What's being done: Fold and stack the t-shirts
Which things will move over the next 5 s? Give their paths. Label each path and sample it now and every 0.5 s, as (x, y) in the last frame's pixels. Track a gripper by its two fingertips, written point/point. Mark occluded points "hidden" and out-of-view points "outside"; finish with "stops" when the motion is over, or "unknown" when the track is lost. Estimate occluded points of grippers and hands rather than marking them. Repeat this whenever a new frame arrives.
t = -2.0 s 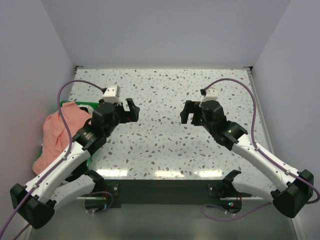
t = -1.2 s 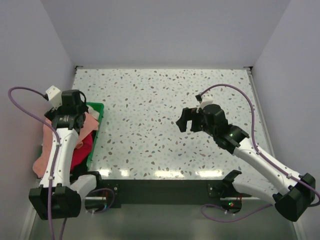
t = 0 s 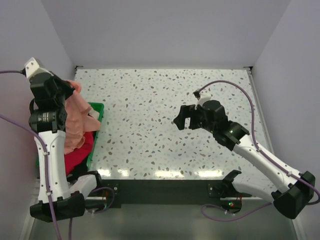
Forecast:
salmon pink t-shirt: (71, 120) (133, 102) (175, 118) (176, 117) (177, 117) (177, 117) (176, 117) (170, 107) (167, 85) (163, 60) (160, 39)
robot's left gripper: (68, 83)/(68, 82) (151, 60)/(151, 60) (168, 83)/(178, 83) (137, 109)/(143, 107) (140, 118)/(147, 117) (145, 121)/(151, 120) (147, 121)/(147, 121) (125, 82)/(125, 82) (98, 53)/(98, 53) (104, 28)/(104, 28) (90, 19)/(90, 19)
robot's right gripper: (174, 120)/(190, 117) (176, 110)/(193, 107) (183, 109)/(201, 109) (179, 121)/(196, 120) (185, 127)/(200, 126) (183, 129)/(196, 129) (189, 131)/(189, 131) (204, 86)/(205, 86) (231, 70)/(231, 70) (221, 46)/(222, 46) (226, 34)/(227, 34)

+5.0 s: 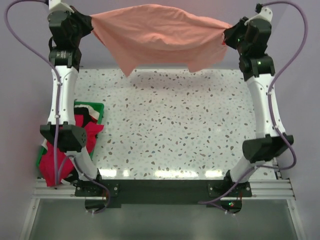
salmon pink t-shirt: (159, 36) (172, 89) (174, 96) (174, 97) (174, 97) (174, 97) (174, 97) (174, 97) (173, 100) (174, 101) (175, 101)
robot's left gripper: (90, 17)/(90, 17) (111, 123)/(117, 118) (109, 123)/(116, 117) (114, 124)/(119, 120) (114, 124)/(115, 123) (115, 123)/(115, 123) (115, 123)/(115, 123) (115, 122)/(115, 122) (113, 119)/(113, 119) (111, 132)/(116, 129) (116, 131)/(116, 131)
robot's right gripper: (226, 31)/(226, 31) (207, 131)/(218, 139) (207, 115)/(219, 123) (207, 114)/(219, 121) (208, 103)/(217, 108) (208, 111)/(215, 115) (208, 114)/(213, 117) (212, 115)/(212, 115) (222, 110)/(222, 111) (222, 122)/(222, 122) (220, 124)/(222, 125)

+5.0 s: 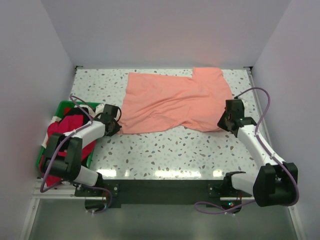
salmon pink t-shirt: (175, 101) (176, 101) (179, 104) (182, 102) (166, 80) (165, 76) (170, 85) (171, 106) stops
robot's left gripper: (116, 131)/(116, 131) (111, 121)/(111, 121) (102, 102)/(102, 102) (86, 59)/(86, 59) (100, 23)/(100, 23) (84, 15)/(84, 15) (106, 97)/(106, 97) (104, 128)/(104, 128) (101, 130)/(103, 128) (104, 133)/(107, 131) (107, 132)/(110, 129)
robot's right gripper: (220, 124)/(222, 125) (224, 128)/(225, 128) (239, 106)/(240, 107) (273, 73)/(274, 74) (232, 29)/(232, 29) (237, 21)/(238, 21) (221, 105)/(221, 105) (220, 135)/(224, 137) (217, 121)/(226, 126) (213, 119)/(219, 122) (212, 119)/(217, 122)

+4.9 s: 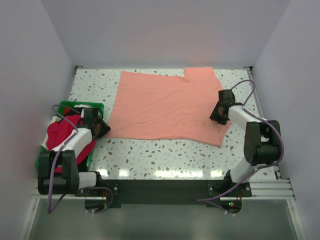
salmon pink t-shirt: (171, 106) (171, 106) (171, 106) (171, 106) (171, 106) (171, 106) (171, 106) (171, 105) (172, 103) (173, 101) (174, 100)
robot's left gripper: (106, 132)/(109, 129) (107, 133)/(110, 131) (105, 133)/(107, 132) (106, 133)/(106, 133) (106, 133)/(106, 133) (107, 130)/(107, 130) (104, 132)/(108, 129) (107, 132)/(107, 132) (107, 124)/(107, 124) (111, 110)/(111, 110) (114, 105)/(114, 105)
robot's right gripper: (212, 119)/(218, 122) (212, 120)/(215, 122) (212, 122)/(213, 122) (212, 119)/(217, 121) (214, 122)/(215, 123) (216, 118)/(216, 118) (216, 115)/(216, 115) (215, 114)/(215, 114) (219, 111)/(219, 111) (219, 97)/(219, 97) (218, 88)/(218, 88)

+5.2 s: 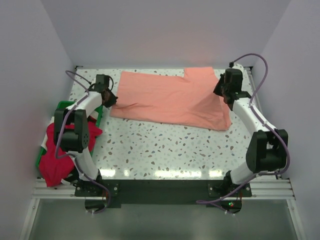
robot's left gripper: (114, 103)/(114, 103) (110, 106)/(117, 101) (114, 113)/(120, 108) stops
robot's right gripper: (217, 88)/(217, 88) (216, 89)/(217, 89) (210, 92)/(213, 93) (196, 99)/(203, 99) (202, 104)/(204, 104) (203, 112)/(208, 113) (199, 97)/(204, 98) (196, 105)/(200, 105) (198, 105)/(199, 106) (196, 103)/(196, 103) (189, 99)/(189, 99)

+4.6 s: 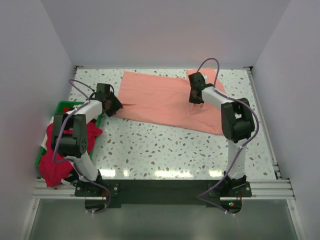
salmon pink t-shirt: (175, 101) (175, 101) (175, 101) (175, 101) (175, 101) (175, 101) (176, 102) (176, 113) (175, 119) stops
robot's left gripper: (116, 112)/(122, 108) (116, 113)/(122, 108) (116, 113)/(122, 108) (108, 115)/(116, 108) (110, 120)/(116, 114) (112, 117)/(113, 117) (111, 117)/(111, 117) (107, 134)/(107, 134) (103, 127)/(110, 120) (113, 98)/(120, 93) (116, 88)/(122, 85)
robot's right gripper: (195, 102)/(195, 102) (187, 98)/(187, 98) (182, 98)/(187, 98) (198, 97)/(210, 101) (210, 122)/(221, 129) (216, 128)/(226, 135) (228, 123)/(229, 123) (232, 129)/(234, 131) (224, 120)/(236, 131) (212, 90)/(223, 96) (210, 80)/(221, 85)

